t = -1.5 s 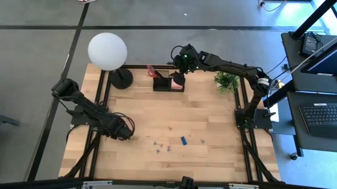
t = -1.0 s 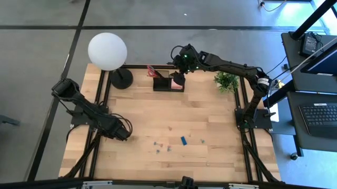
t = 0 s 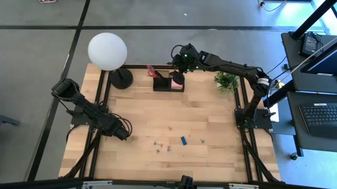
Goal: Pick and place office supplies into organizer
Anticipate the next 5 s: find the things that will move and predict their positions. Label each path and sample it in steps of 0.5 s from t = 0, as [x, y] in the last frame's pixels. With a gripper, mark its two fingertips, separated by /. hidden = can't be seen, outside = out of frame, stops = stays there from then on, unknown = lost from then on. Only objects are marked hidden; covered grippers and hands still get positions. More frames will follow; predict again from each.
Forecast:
robot's left gripper: [105, 134]/[105, 134] [105, 133]/[105, 133] [105, 133]/[105, 133] [107, 133]/[107, 133] [109, 132]/[109, 132] [111, 132]/[111, 132] [112, 132]/[112, 132] [114, 131]/[114, 131] [124, 128]/[124, 128] [131, 122]/[131, 122] [139, 115]/[139, 115]

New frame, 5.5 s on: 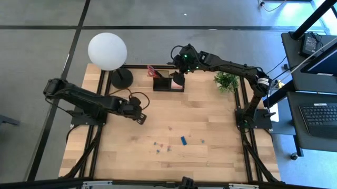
yellow pencil: hidden hidden hidden hidden hidden hidden hidden hidden [141, 131] [150, 120] [150, 119]
robot's left gripper: [141, 114]/[141, 114] [142, 111]/[143, 115] [127, 116]/[127, 120] [123, 115]/[123, 119] [121, 120]/[120, 124] [124, 127]/[122, 131] [124, 128]/[124, 130] [130, 129]/[130, 130] [149, 129]/[149, 130] [154, 118]/[155, 119] [154, 117]/[155, 118]
robot's right gripper: [170, 75]/[173, 68] [168, 79]/[170, 72] [164, 87]/[166, 80] [159, 98]/[159, 90] [161, 102]/[161, 94] [160, 105]/[160, 97] [161, 106]/[161, 98] [166, 104]/[166, 96] [178, 104]/[179, 97] [175, 108]/[174, 100] [170, 114]/[168, 107]

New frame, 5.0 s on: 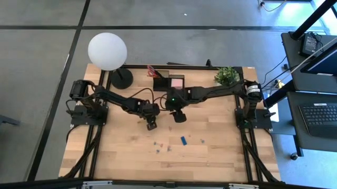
yellow pencil: [150, 119] [151, 119] [151, 119] [151, 119] [151, 119] [151, 118] [151, 118] [156, 116] stops
robot's left gripper: [154, 117]/[155, 118] [156, 116]/[156, 116] [156, 115]/[156, 116] [156, 115]/[157, 116] [156, 116]/[157, 117] [156, 116]/[157, 117] [156, 116]/[157, 117] [152, 115]/[154, 119] [142, 114]/[143, 119] [139, 116]/[140, 120] [140, 116]/[140, 119]
robot's right gripper: [170, 114]/[168, 107] [167, 117]/[165, 109] [164, 116]/[164, 109] [165, 119]/[164, 111] [167, 119]/[166, 113] stops

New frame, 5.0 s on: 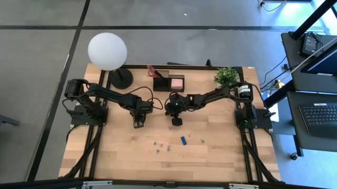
robot's left gripper: [140, 116]/[140, 119] [140, 117]/[140, 118] [140, 117]/[140, 120] [139, 117]/[139, 119] [140, 117]/[140, 118] [140, 117]/[140, 118] [143, 117]/[143, 117] [145, 108]/[145, 109] [141, 84]/[141, 84] [138, 70]/[138, 71] [138, 65]/[138, 65]
robot's right gripper: [167, 115]/[167, 115] [167, 115]/[167, 115] [167, 115]/[167, 115] [167, 115]/[167, 115] [167, 115]/[167, 115] [164, 117]/[164, 111] [165, 106]/[165, 97] [178, 95]/[179, 87] [182, 91]/[184, 82] stops

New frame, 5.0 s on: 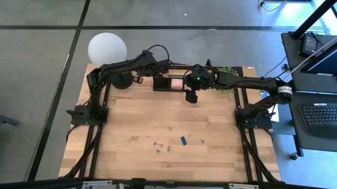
robot's left gripper: [138, 65]/[138, 65] [144, 63]/[143, 64] [146, 62]/[145, 63] [148, 67]/[147, 69] [149, 68]/[146, 72] [147, 74]/[147, 79] [152, 92]/[153, 96] [158, 105]/[158, 109] [146, 114]/[145, 119] [143, 117]/[141, 122] [142, 118]/[141, 123]
robot's right gripper: [182, 91]/[184, 82] [182, 91]/[184, 83] [182, 91]/[184, 83] [182, 91]/[184, 83] [182, 91]/[185, 83] [182, 91]/[185, 83] [184, 94]/[187, 86] [183, 102]/[185, 96] [180, 119]/[185, 113] [182, 133]/[189, 127] [180, 140]/[186, 134]

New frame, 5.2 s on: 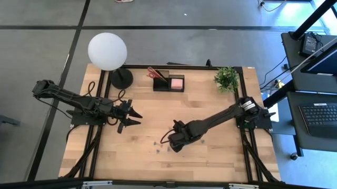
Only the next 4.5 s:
robot's left gripper: [142, 118]/[141, 123] [142, 118]/[141, 123] [142, 118]/[141, 123] [142, 118]/[141, 123] [142, 118]/[141, 123] [142, 118]/[141, 123] [143, 111]/[143, 116] stops
robot's right gripper: [180, 141]/[186, 136] [181, 146]/[187, 140] [183, 144]/[186, 141] [184, 143]/[186, 141] [184, 133]/[186, 132] [172, 100]/[173, 98] [166, 83]/[166, 81] [163, 87]/[163, 85] stops

